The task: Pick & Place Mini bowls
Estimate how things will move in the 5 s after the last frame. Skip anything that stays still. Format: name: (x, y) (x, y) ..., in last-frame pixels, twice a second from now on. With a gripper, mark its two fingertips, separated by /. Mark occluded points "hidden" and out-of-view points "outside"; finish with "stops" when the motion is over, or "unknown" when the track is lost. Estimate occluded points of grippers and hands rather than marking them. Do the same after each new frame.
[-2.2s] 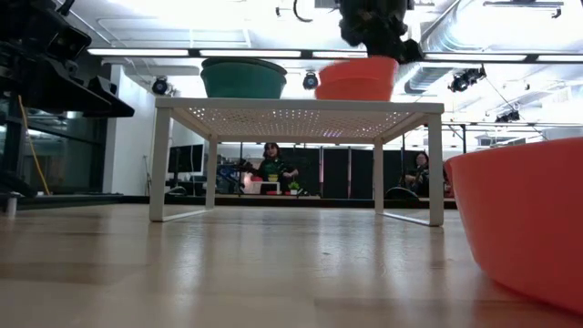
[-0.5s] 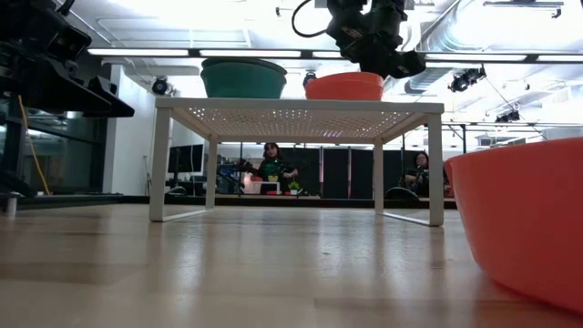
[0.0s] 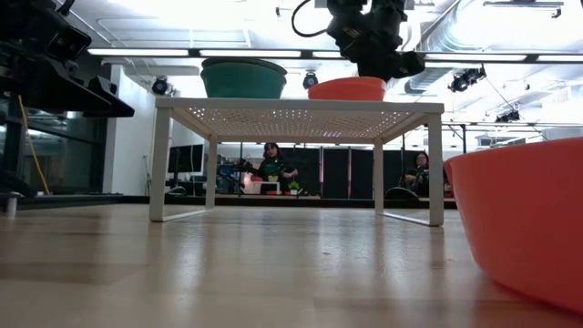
robot's right gripper: (365, 95)/(372, 98) (363, 83)/(375, 92) (364, 46)/(371, 56) (379, 44)/(384, 51) (418, 31)/(423, 39) (480, 14)/(484, 22) (581, 56)/outside outside outside outside (576, 185)/outside

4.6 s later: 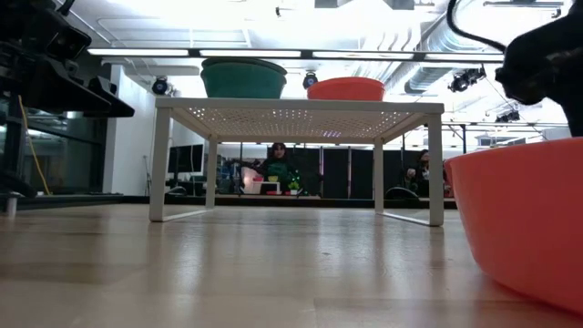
green mini bowl: hidden hidden hidden hidden hidden (465, 4) (399, 4) (318, 4) (261, 23) (243, 40) (241, 55)
robot's right gripper: outside (571, 188)/outside (581, 195)/outside outside (580, 115)/(580, 115) (524, 13)/(524, 13) outside (339, 6)/(339, 6) (292, 40)/(292, 40) (273, 52)/(273, 52) (276, 66)/(276, 66)

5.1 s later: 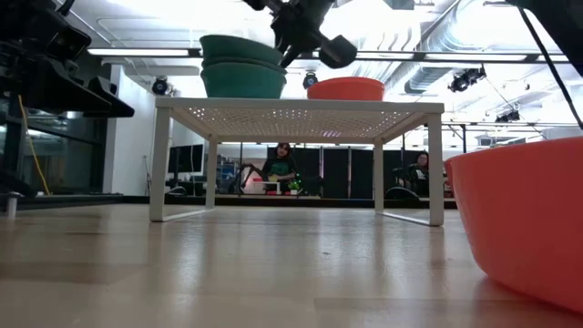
robot's right gripper: (276, 70)/(276, 70) (273, 72)/(275, 74) (270, 68)/(280, 76) (278, 48)/(289, 57) (279, 19)/(280, 19) (255, 24)/(256, 24) (257, 35)/(257, 35) (271, 53)/(271, 53) (276, 64)/(276, 64) (272, 65)/(272, 65) (256, 21)/(256, 21)

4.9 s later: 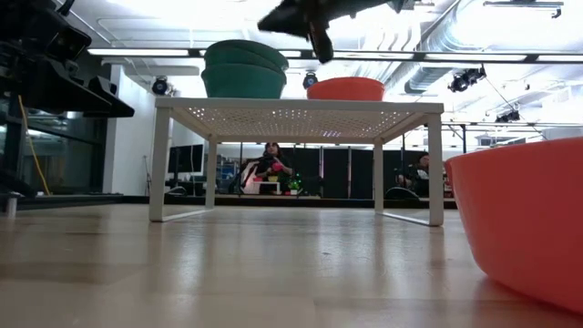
robot's right gripper: (258, 26)/(258, 26) (250, 13)/(250, 13) (258, 30)/(258, 30) (256, 46)/(256, 46) (256, 56)/(256, 56) (249, 44)/(249, 44) (241, 20)/(241, 20) (239, 20)/(239, 20) (215, 3)/(215, 3) (199, 17)/(199, 17) (216, 47)/(216, 47)

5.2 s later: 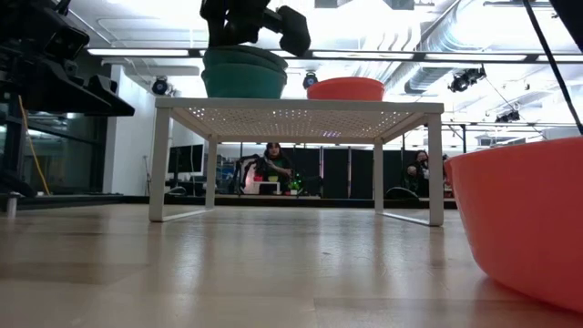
red mini bowl: (542, 220) (542, 220) (542, 220) (542, 220) (542, 220) (542, 220) (542, 220) (542, 220) (542, 220) (549, 218) (541, 135)
robot's right gripper: (214, 48)/(214, 48) outside outside outside outside outside (569, 144)/(566, 167) outside outside outside outside

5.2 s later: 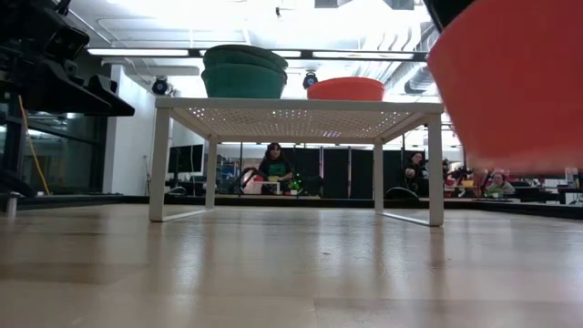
red mini bowl: (346, 95) (346, 95) (346, 95) (346, 95) (345, 95) (343, 95) (342, 95) (336, 94) stops
red mini bowl: (346, 97) (346, 97) (346, 97) (346, 97) (345, 97) (343, 97) (342, 97) (336, 97) stops
red mini bowl: (532, 80) (420, 14) (378, 15) (353, 31) (343, 49) (341, 67) (340, 86) (336, 87) stops
robot's right gripper: outside outside (369, 17)/(369, 17) (367, 41)/(367, 41) (372, 65)/(372, 65) (372, 88)/(372, 88) (368, 91)/(368, 91) (364, 93)/(364, 93) (362, 95)/(363, 95) (356, 86)/(368, 91) (365, 52)/(374, 58)

